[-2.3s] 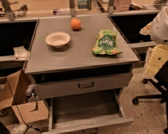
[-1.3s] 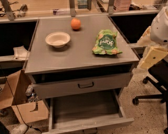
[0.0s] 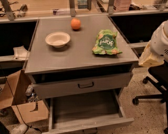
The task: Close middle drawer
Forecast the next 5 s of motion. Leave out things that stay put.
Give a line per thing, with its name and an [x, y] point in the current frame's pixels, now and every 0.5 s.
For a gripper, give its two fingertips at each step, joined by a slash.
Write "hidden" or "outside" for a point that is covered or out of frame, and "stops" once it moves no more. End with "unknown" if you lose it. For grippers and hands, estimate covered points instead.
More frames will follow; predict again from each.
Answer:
robot gripper: [139, 60]/[140, 65] [132, 73]/[133, 77] [131, 81]/[132, 84] [126, 93]/[127, 97] [124, 99]/[125, 103] [124, 106]/[125, 109] [122, 115]/[123, 118] [122, 119]/[122, 122] [120, 123]/[121, 126] [119, 127]/[120, 130] [118, 131]/[118, 133]

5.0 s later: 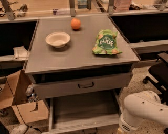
robot gripper: [118, 131]/[118, 133] [117, 132]/[118, 133] [115, 133]/[116, 133] [113, 133]/[114, 133] [113, 133]/[114, 133] [109, 129]/[111, 132] [109, 128]/[110, 132] [111, 130]/[113, 133] [111, 131]/[113, 133] [110, 131]/[111, 133] [109, 129]/[110, 132]

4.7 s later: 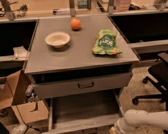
gray drawer with black handle: [86, 112] [86, 110] [85, 107] [85, 107] [85, 106] [85, 104] [85, 104] [84, 101] [84, 100] [84, 99] [84, 98]
robot gripper: [109, 130]/[111, 133] [108, 127]/[109, 131] [105, 122]/[107, 126] [105, 122]/[106, 126] [104, 120]/[105, 124] [103, 118]/[104, 121] [101, 118]/[103, 121] [99, 115]/[101, 119] [98, 114]/[100, 117] [98, 112]/[99, 116] [97, 110]/[98, 114]

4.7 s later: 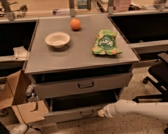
gray drawer with black handle: [84, 99] [84, 98] [84, 97] [84, 96] [83, 95] [83, 95] [83, 94] stops
robot gripper: [98, 112]/[99, 115] [97, 109]/[98, 113] [97, 109]/[98, 113] [97, 108]/[98, 111] [96, 106]/[98, 109] [96, 104]/[97, 107] [96, 104]/[97, 107] [96, 103]/[97, 106] stops

